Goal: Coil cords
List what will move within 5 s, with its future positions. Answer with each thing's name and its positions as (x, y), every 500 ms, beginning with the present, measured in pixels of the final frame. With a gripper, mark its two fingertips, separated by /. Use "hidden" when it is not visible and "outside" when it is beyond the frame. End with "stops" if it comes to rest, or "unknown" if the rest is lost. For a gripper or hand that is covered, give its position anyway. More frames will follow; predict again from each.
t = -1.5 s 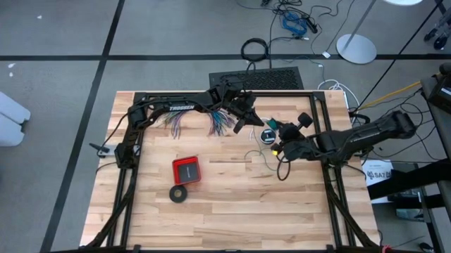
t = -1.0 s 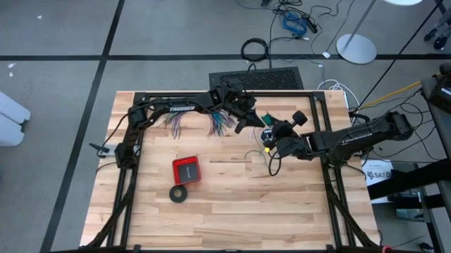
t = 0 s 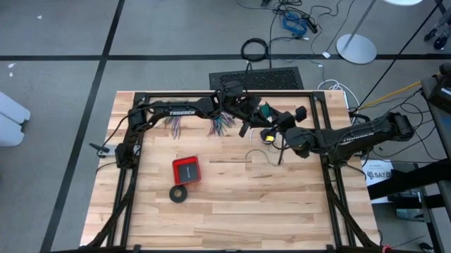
green wire spool: (266, 111) (266, 108) (266, 105) (266, 122) (268, 130) (276, 129) (274, 128) (272, 126) stops
thin green wire: (266, 154) (260, 148) (254, 141) (251, 138) (248, 137) (249, 140) (251, 140) (252, 141) (253, 142) stops
robot's left gripper: (272, 127)/(271, 129) (277, 123)/(277, 124) (277, 123)/(277, 124) (272, 124)/(271, 126) (263, 122)/(262, 123) (262, 122)/(261, 123) (257, 128)/(256, 129) (267, 139)/(264, 145) (275, 144)/(272, 151) (273, 144)/(270, 150) (279, 142)/(277, 149)
robot's right gripper: (269, 108)/(269, 108) (274, 102)/(274, 102) (272, 99)/(272, 99) (273, 118)/(273, 118) (274, 126)/(274, 126) (279, 125)/(279, 125) (279, 123)/(279, 123) stops

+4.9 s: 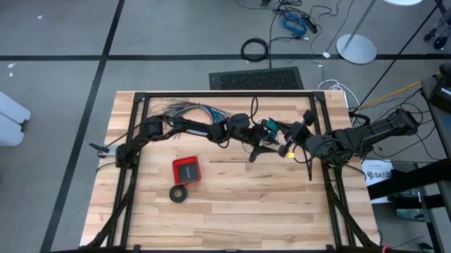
green wire spool: (270, 126) (269, 128) (268, 131) (267, 133) (267, 133) (267, 138) (267, 141) (272, 138) (274, 133) (272, 130) (270, 128)
robot's left gripper: (279, 144)/(277, 151) (276, 137)/(274, 141) (273, 138)/(272, 139) (270, 144)/(265, 151) (280, 147)/(276, 156) (275, 147)/(275, 148) (269, 132)/(269, 132) (267, 130)/(267, 130) (268, 129)/(268, 129) (266, 128)/(266, 128) (262, 122)/(262, 122)
robot's right gripper: (276, 123)/(276, 123) (271, 127)/(271, 127) (271, 130)/(271, 130) (272, 129)/(272, 129) (272, 129)/(272, 129) (269, 134)/(269, 134) (270, 139)/(270, 139) (276, 138)/(276, 138) (278, 130)/(278, 130) (278, 127)/(278, 127) (277, 126)/(277, 126)

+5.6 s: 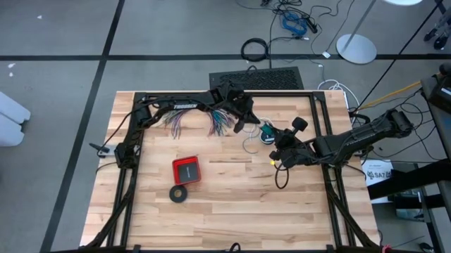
green wire spool: (266, 130) (270, 128) (271, 125) (266, 122) (265, 116) (264, 117) (266, 119) (271, 122) (270, 127) (270, 132) (270, 139)
robot's left gripper: (259, 123)/(259, 123) (259, 123)/(259, 123) (262, 128)/(262, 128) (269, 129)/(269, 130) (270, 134)/(270, 135) (273, 135)/(273, 136) (275, 134)/(275, 135) (277, 135)/(276, 136) (275, 138)/(275, 140) (268, 134)/(267, 135) (265, 137)/(265, 138)
robot's right gripper: (273, 128)/(273, 128) (277, 127)/(277, 127) (277, 124)/(277, 124) (271, 122)/(271, 122) (271, 117)/(271, 117) (269, 119)/(269, 119) (273, 120)/(273, 120) (278, 121)/(278, 121) (278, 125)/(278, 125) (278, 130)/(278, 130) (278, 138)/(278, 138)

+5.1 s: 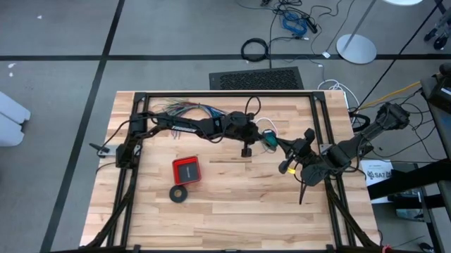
green wire spool: (270, 141) (269, 142) (267, 144) (268, 144) (268, 144) (266, 144) (265, 140) (267, 131) (271, 115) (273, 105) (270, 105)
robot's left gripper: (265, 138)/(265, 139) (261, 141)/(261, 142) (257, 147)/(257, 148) (248, 138)/(246, 146) (231, 150)/(229, 157) (215, 150)/(213, 157) (194, 152)/(191, 160) (195, 146)/(193, 155) (201, 118)/(202, 128) (197, 93)/(200, 102) (199, 94)/(202, 103)
robot's right gripper: (277, 139)/(277, 139) (276, 141)/(276, 141) (274, 142)/(274, 142) (274, 142)/(274, 142) (274, 142)/(274, 142) (272, 142)/(272, 142) (272, 138)/(272, 138) (274, 130)/(274, 130) (280, 112)/(280, 112) (281, 104)/(281, 104) (281, 104)/(281, 104)

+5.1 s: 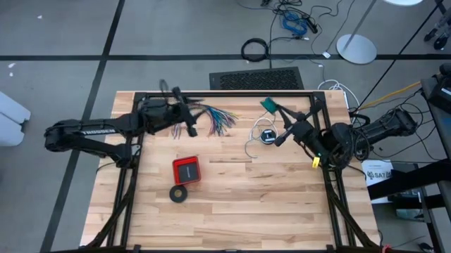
green wire spool: (269, 105) (266, 108) (263, 111) (262, 112) (262, 112) (261, 113) (261, 114) (261, 114) (260, 117) (260, 124) (260, 125)
thin green wire: (252, 136) (252, 137) (252, 137) (252, 138) (252, 138) (251, 138) (251, 138) (250, 138) (250, 138) (250, 137) (243, 134)
robot's left gripper: (203, 98)/(207, 107) (241, 129)/(241, 138) (251, 135)/(251, 143) (261, 139)/(261, 147) (261, 131)/(262, 139) (260, 141)/(260, 148) (256, 131)/(256, 139) (256, 131)/(257, 135) (257, 132)/(257, 132) (252, 115)/(252, 116) (248, 107)/(248, 107)
robot's right gripper: (278, 105)/(278, 105) (272, 109)/(272, 109) (271, 110)/(271, 110) (271, 110)/(271, 110) (270, 111)/(271, 111) (270, 112)/(270, 112) (269, 112)/(269, 112) (269, 112)/(269, 112) (269, 112)/(269, 112) (265, 123)/(265, 123) (267, 123)/(267, 123)

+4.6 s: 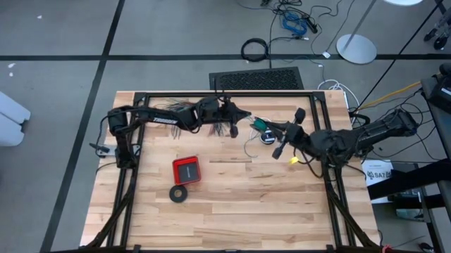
green wire spool: (259, 125) (261, 125) (260, 118) (255, 112) (249, 108) (246, 107) (245, 108) (246, 110) (251, 115) (254, 120) (254, 122)
thin green wire: (249, 137) (242, 134) (243, 135) (244, 136) (245, 136) (245, 136) (245, 136) (244, 136) (243, 138) (245, 142) (249, 146)
robot's left gripper: (251, 114)/(251, 114) (247, 107)/(247, 107) (248, 116)/(248, 116) (253, 119)/(253, 119) (253, 121)/(253, 121) (254, 119)/(254, 119) (254, 121)/(254, 122) (251, 120)/(251, 121) (249, 118)/(250, 119) (250, 122)/(251, 126) (255, 130)/(256, 135)
robot's right gripper: (266, 123)/(266, 123) (267, 123)/(267, 123) (267, 117)/(267, 117) (260, 110)/(260, 110) (257, 106)/(257, 106) (253, 106)/(253, 106) (253, 106)/(253, 106) (253, 108)/(253, 108) (258, 115)/(258, 115) (262, 118)/(262, 118) (262, 118)/(262, 118)

